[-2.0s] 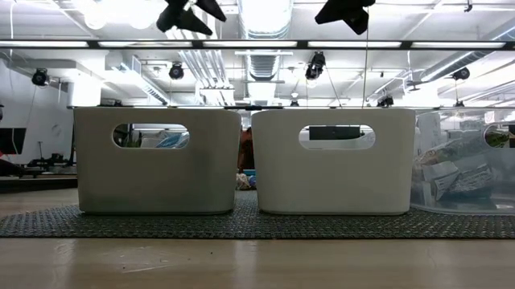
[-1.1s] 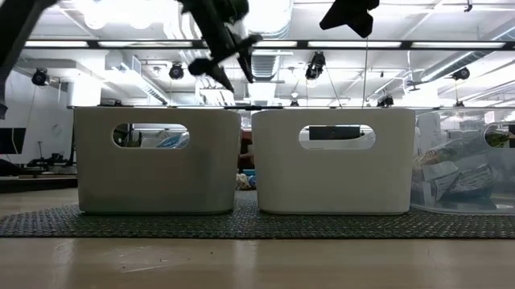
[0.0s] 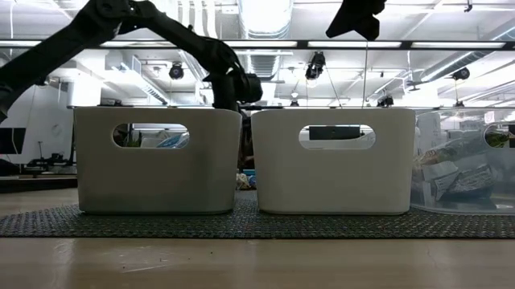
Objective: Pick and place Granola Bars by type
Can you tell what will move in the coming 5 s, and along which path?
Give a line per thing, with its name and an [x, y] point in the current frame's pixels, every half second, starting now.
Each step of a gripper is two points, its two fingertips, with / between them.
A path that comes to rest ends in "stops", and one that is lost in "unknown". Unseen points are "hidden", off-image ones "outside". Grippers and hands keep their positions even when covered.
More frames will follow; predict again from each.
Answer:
blue and brown granola bar: [241, 181] [241, 181] [241, 181] [241, 181] [241, 181] [240, 181] [239, 181] [238, 181] [244, 153] [280, 100] [324, 41]
robot's left gripper: [224, 160]/[242, 157] [228, 163]/[247, 159] [234, 162]/[251, 157] [229, 169]/[246, 163] [234, 175]/[248, 168] [230, 186]/[245, 179] [231, 186]/[242, 181] [234, 184]/[239, 182] [242, 158]/[247, 156] [278, 98]/[282, 94] [328, 40]/[330, 33]
robot's right gripper: [328, 36]/[328, 36] [328, 36]/[328, 36] [328, 37]/[328, 37] [328, 37]/[328, 37] [328, 37]/[328, 37] [328, 38]/[328, 38] [328, 39]/[328, 39] [328, 39]/[328, 39] [328, 38]/[328, 38] [350, 32]/[350, 32] [385, 22]/[385, 22]

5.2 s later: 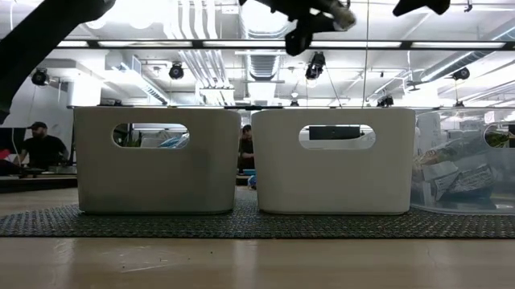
blue and brown granola bar: [342, 17] [400, 8] [428, 17] [434, 34] [431, 71] [428, 96] [447, 134] [467, 170] stops
robot's left gripper: [343, 28]/[345, 19] [388, 26]/[391, 14] [410, 33]/[413, 19] [408, 48]/[413, 35] [402, 86]/[409, 74] [399, 106]/[406, 95] [394, 115]/[406, 96] [404, 94]/[415, 75] [399, 36]/[399, 36] [323, 12]/[323, 12] [258, 1]/[258, 1]
robot's right gripper: [394, 15]/[394, 15] [396, 14]/[396, 14] [396, 15]/[396, 15] [396, 15]/[396, 15] [396, 16]/[396, 16] [396, 16]/[396, 16] [396, 16]/[396, 16] [396, 16]/[396, 16] [396, 16]/[396, 16] [393, 16]/[393, 16] [364, 26]/[364, 26]

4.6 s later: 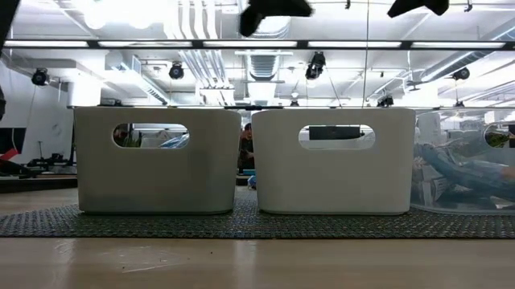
robot's left gripper: [310, 10]/[310, 10] [245, 2]/[245, 2] outside [206, 16]/[206, 16] stops
robot's right gripper: [389, 17]/[389, 17] [353, 27]/[353, 27] [310, 36]/[310, 36] [288, 37]/[288, 37] [274, 64]/[274, 64] [257, 97]/[269, 105] [250, 137]/[269, 145] [251, 161]/[271, 168] [253, 170]/[272, 176] [252, 170]/[271, 177] [248, 170]/[266, 177]

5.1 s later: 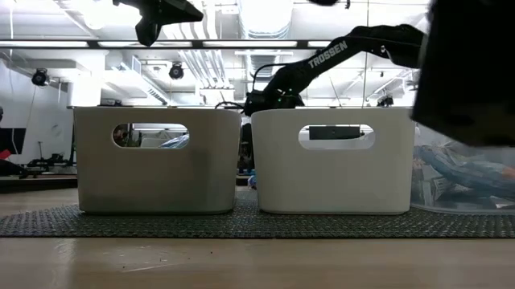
blue and white granola bar: [264, 181] [264, 181] [264, 181] [263, 182] [262, 182] hidden hidden hidden [282, 43] hidden hidden
robot's right gripper: [249, 172]/[267, 179] [251, 178]/[268, 185] [246, 175]/[260, 182] [250, 179]/[259, 183] [256, 181]/[259, 182] [257, 180]/[259, 181] [251, 150]/[253, 151] [267, 92]/[269, 94] [274, 38]/[276, 42] outside outside

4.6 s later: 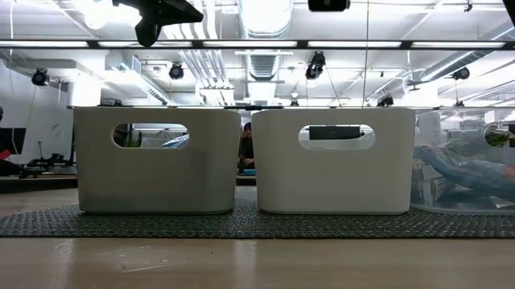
blue and white granola bar: hidden hidden hidden [333, 62] [326, 96] [332, 128] hidden hidden hidden hidden hidden
robot's left gripper: [202, 18]/[202, 18] [202, 18]/[202, 18] [202, 18]/[202, 18] [202, 18]/[202, 18] [202, 18]/[202, 18] [202, 21]/[202, 21] [201, 30]/[201, 30] stops
robot's right gripper: outside outside outside [311, 65]/[312, 69] [303, 95]/[305, 99] [312, 130]/[315, 133] [310, 131]/[313, 134] [307, 120]/[312, 127] [301, 119]/[310, 132] [295, 69]/[295, 69] outside

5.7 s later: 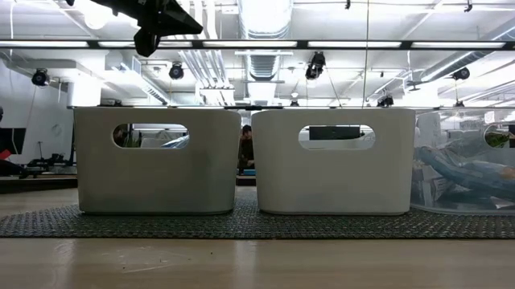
robot's left gripper: [201, 30]/[201, 30] outside outside [161, 15]/[161, 15] [153, 28]/[153, 28] [153, 55]/[153, 55] [145, 53]/[145, 53] [143, 61]/[143, 61] [142, 72]/[142, 72] [141, 77]/[141, 77] [140, 83]/[140, 83]
robot's right gripper: outside outside outside outside [422, 18]/[422, 18] [416, 44]/[416, 44] [416, 43]/[416, 43] [415, 43]/[415, 43] [410, 47]/[410, 47] [410, 50]/[410, 50] [414, 68]/[414, 68]

